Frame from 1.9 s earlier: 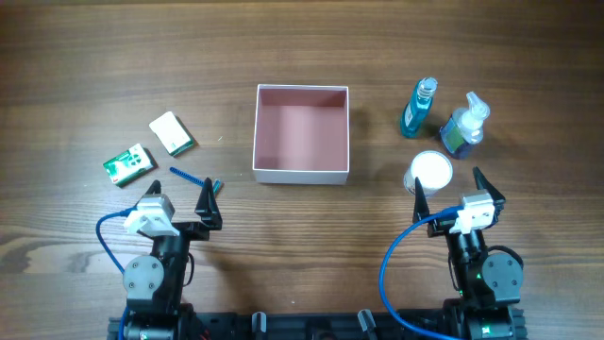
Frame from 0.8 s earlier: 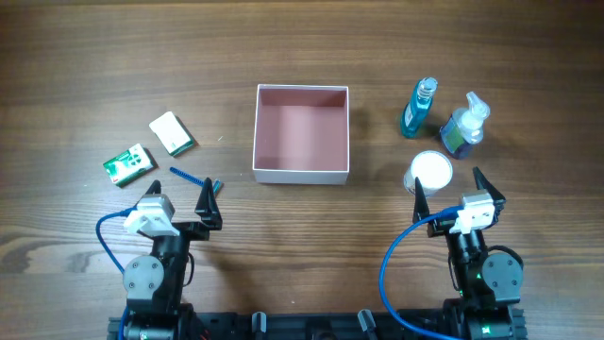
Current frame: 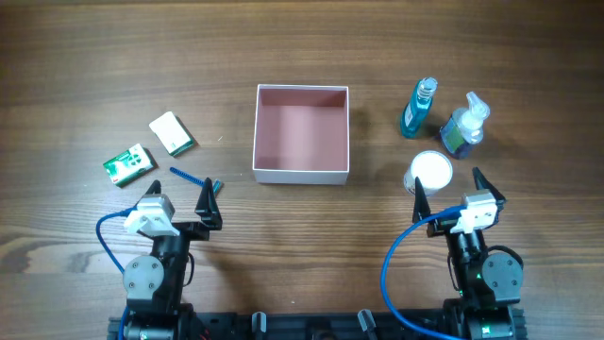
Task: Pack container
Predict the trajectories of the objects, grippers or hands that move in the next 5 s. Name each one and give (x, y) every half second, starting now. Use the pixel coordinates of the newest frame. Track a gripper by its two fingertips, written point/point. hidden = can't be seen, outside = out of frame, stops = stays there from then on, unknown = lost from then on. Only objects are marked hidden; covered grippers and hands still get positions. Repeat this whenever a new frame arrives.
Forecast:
robot's left gripper: (159, 182)/(207, 180) (162, 185)/(205, 180) (155, 184)/(201, 167) (166, 175)/(213, 154) (167, 172)/(214, 151) stops
robot's right gripper: (419, 179)/(471, 169) (422, 174)/(474, 166) (419, 145)/(469, 144) (416, 133)/(467, 135) (407, 107)/(454, 112) (400, 94)/(444, 99) (403, 92)/(445, 97) (409, 94)/(439, 98) (414, 97)/(432, 99) (415, 97)/(431, 99) (409, 97)/(426, 98)

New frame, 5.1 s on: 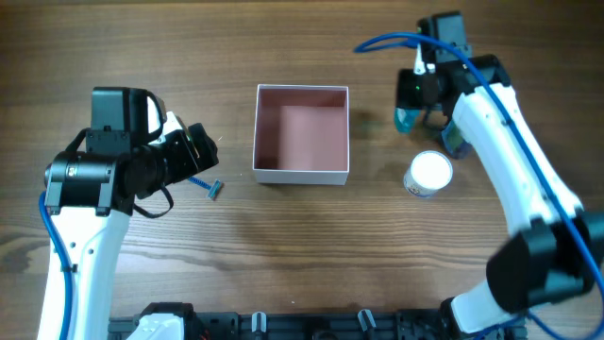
teal mouthwash bottle: (410, 104) (324, 93) (295, 111) (290, 113) stops
robot's right gripper: (402, 89)/(419, 89) (319, 77)/(338, 81) (291, 105)/(307, 107) (286, 105)/(302, 106) (279, 100)/(302, 101) (277, 107)/(313, 107) (327, 97)/(382, 97) (450, 89)/(507, 104) (448, 91)/(506, 102) (461, 93)/(516, 104) (456, 106)/(505, 115)

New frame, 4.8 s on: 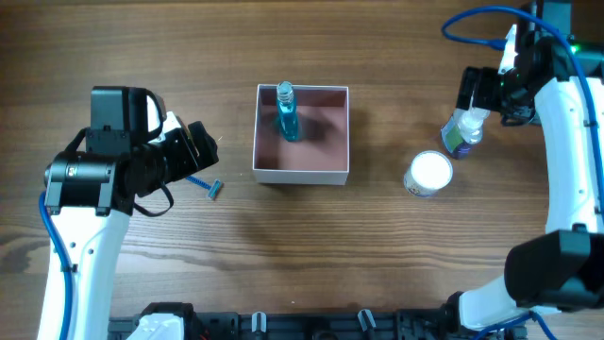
clear pump soap bottle: (464, 127) (464, 127) (464, 128) (462, 128) (462, 128) (453, 113) (403, 95) (326, 106) stops
robot's right gripper: (461, 100)/(512, 111) (449, 119)/(497, 126) (441, 126)/(486, 131) (452, 124)/(474, 126) (454, 123)/(472, 125) (457, 113)/(476, 115) (374, 83)/(395, 84) (320, 106)/(340, 107) (319, 104)/(338, 107) (310, 103)/(345, 109) (311, 110)/(354, 115)

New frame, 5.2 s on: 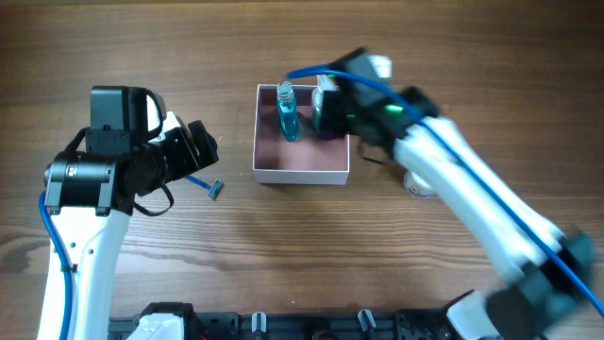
white round jar: (428, 174) (428, 174) (428, 174) (427, 174) (425, 174) (414, 164) (387, 141) (349, 134) (328, 142) (327, 150) (327, 150)
robot's right gripper: (334, 109)/(381, 116) (435, 140)/(482, 166) (412, 158)/(455, 180) (405, 167)/(446, 188) (408, 170)/(440, 185) (408, 169)/(440, 184) (398, 139)/(435, 149) (329, 141)/(367, 136) (317, 150)/(353, 144) (316, 156)/(351, 150) (315, 154)/(349, 148)

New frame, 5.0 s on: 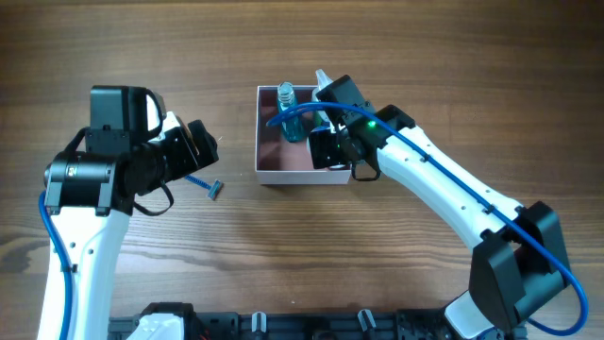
white soap box with green sides: (172, 133) (172, 133) (172, 133) (172, 133) (172, 133) (172, 133) (172, 133) (173, 133) (190, 133) (231, 133) (265, 135)
robot's left gripper: (167, 164)/(214, 143) (167, 165)/(214, 144) (167, 165)/(214, 144) (167, 165)/(214, 144) (148, 126)/(191, 97) (155, 143)/(188, 114) (160, 147)/(192, 118) (164, 149)/(192, 124) (170, 142)/(183, 130) (192, 133)/(208, 124) (258, 135)/(278, 131)
robot's right gripper: (315, 154)/(349, 148) (313, 154)/(351, 147) (313, 153)/(355, 145) (399, 95)/(450, 108) (448, 125)/(495, 144) (442, 133)/(489, 151) stops

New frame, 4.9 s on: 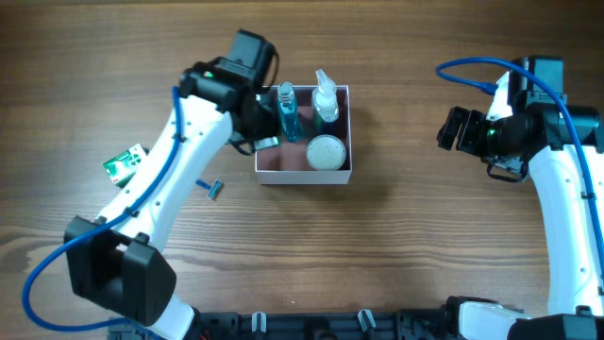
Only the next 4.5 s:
white soap box with green sides: (263, 133) (274, 143) (284, 152) (288, 156) stops
robot's left gripper: (252, 132)/(272, 128) (263, 143)/(282, 140) (254, 146)/(290, 141) (148, 141)/(183, 113) (133, 181)/(133, 136) (144, 194)/(136, 156) (138, 194)/(127, 158) (137, 190)/(125, 153) (137, 187)/(128, 159) (136, 181)/(130, 165)

